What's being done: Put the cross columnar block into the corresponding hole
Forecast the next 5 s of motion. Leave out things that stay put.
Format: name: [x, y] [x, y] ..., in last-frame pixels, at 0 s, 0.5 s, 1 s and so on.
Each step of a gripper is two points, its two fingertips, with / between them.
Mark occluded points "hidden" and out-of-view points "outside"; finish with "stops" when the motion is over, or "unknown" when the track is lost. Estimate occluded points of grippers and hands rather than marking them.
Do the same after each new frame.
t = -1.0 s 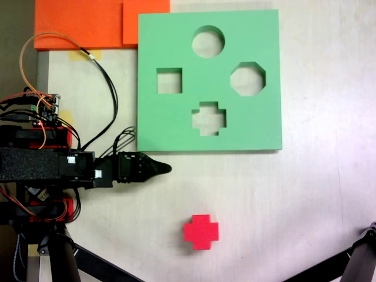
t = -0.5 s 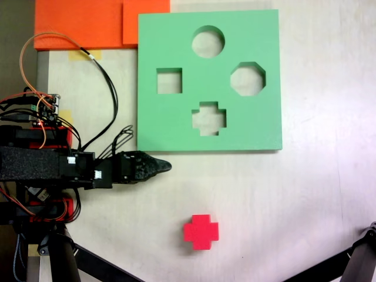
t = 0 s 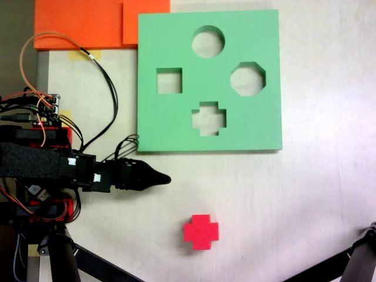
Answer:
red cross-shaped block: [201, 232] [201, 232] [201, 232] [201, 232] [201, 232] [201, 229] [200, 218] [197, 204] [189, 141] [200, 114] [205, 111]
black robot gripper: [170, 179]/[169, 179] [143, 210]/[148, 176] [160, 216]/[166, 173] [184, 247]/[193, 182] [195, 261]/[204, 200] [199, 254]/[203, 207] [198, 236]/[201, 202] [191, 219]/[197, 184] [181, 155]/[187, 118] [193, 128]/[197, 90] [199, 125]/[203, 88]

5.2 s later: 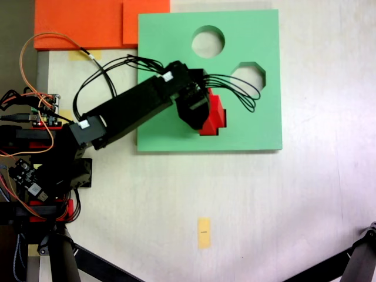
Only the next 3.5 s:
black robot gripper: [200, 126]/[205, 88] [202, 128]/[207, 78] [201, 134]/[205, 86] [195, 146]/[196, 123] [190, 159]/[187, 160] [172, 163]/[170, 164] [171, 165]/[170, 166] [172, 169]/[170, 169]

